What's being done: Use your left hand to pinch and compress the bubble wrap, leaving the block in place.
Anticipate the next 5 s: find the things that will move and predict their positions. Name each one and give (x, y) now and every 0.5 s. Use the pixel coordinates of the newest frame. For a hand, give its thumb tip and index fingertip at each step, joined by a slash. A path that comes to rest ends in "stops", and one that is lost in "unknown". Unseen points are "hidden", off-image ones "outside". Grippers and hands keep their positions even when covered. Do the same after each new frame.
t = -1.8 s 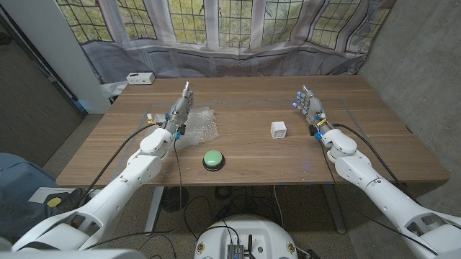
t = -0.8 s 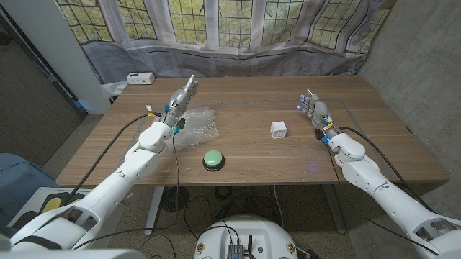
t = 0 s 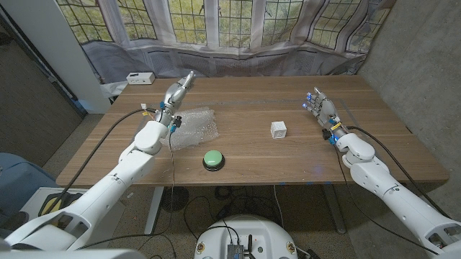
left robot hand: (192, 72)/(194, 76) (188, 73)/(184, 73) (181, 75)/(176, 72) (178, 78)/(171, 71) (178, 82)/(167, 71) (177, 85)/(165, 73) (180, 92)/(169, 76) (183, 99)/(172, 80) (185, 106)/(175, 85) (186, 113)/(177, 92) (187, 120)/(179, 99)
right robot hand: (315, 88)/(309, 94) (314, 88)/(309, 94) (312, 88)/(307, 95) (309, 91)/(305, 96) (305, 93)/(302, 99) (303, 94)/(300, 100) (302, 95)/(299, 101) stops

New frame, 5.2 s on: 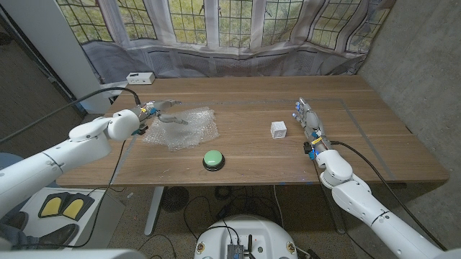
left robot hand: (188, 123)/(181, 102) (189, 129)/(184, 106) (189, 131)/(182, 110) (188, 133)/(180, 113) (185, 132)/(181, 115) (183, 132)/(182, 118) (181, 130)/(183, 120) (180, 128)/(182, 121) (180, 126)/(181, 121) stops

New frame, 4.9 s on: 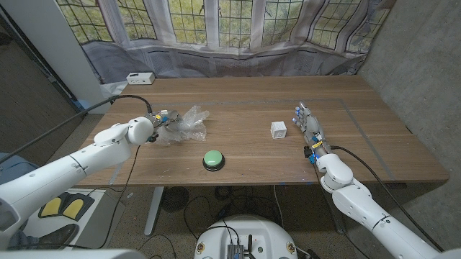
clear bubble wrap: (181, 125) (181, 122) (180, 117) (178, 110) (178, 114) (177, 116) (181, 114) (184, 113) (186, 113) (187, 113) (187, 117)
left robot hand: (179, 124)/(181, 119) (179, 121)/(181, 116) (178, 115)/(180, 110) (175, 107)/(178, 102) (174, 109)/(179, 103) (172, 109)/(179, 105) (176, 109)/(182, 104) (179, 109)/(183, 103) stops

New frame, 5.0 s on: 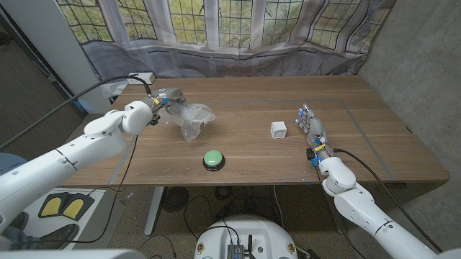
clear bubble wrap: (187, 117) (187, 118) (187, 117) (188, 114) (186, 110) (185, 106) (185, 105) (185, 106) (186, 110) (187, 113) (189, 116)

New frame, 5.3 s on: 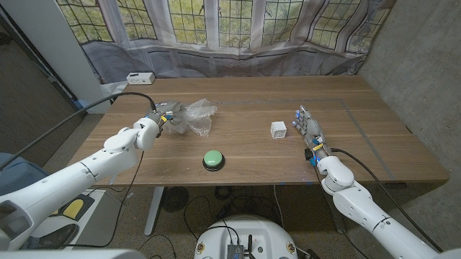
left robot hand: (184, 119)/(186, 111) (184, 121)/(187, 113) (185, 123)/(187, 115) (187, 125)/(189, 116) (189, 128)/(191, 115) (192, 130)/(193, 115) (195, 131)/(195, 111) (197, 128)/(195, 106) (198, 123)/(194, 101) (200, 118)/(193, 96) (201, 113)/(193, 92)

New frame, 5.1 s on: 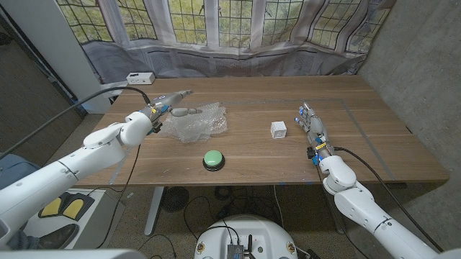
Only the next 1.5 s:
left robot hand: (202, 112)/(192, 91) (203, 104)/(195, 91) (205, 95)/(199, 89) (203, 85)/(201, 88)

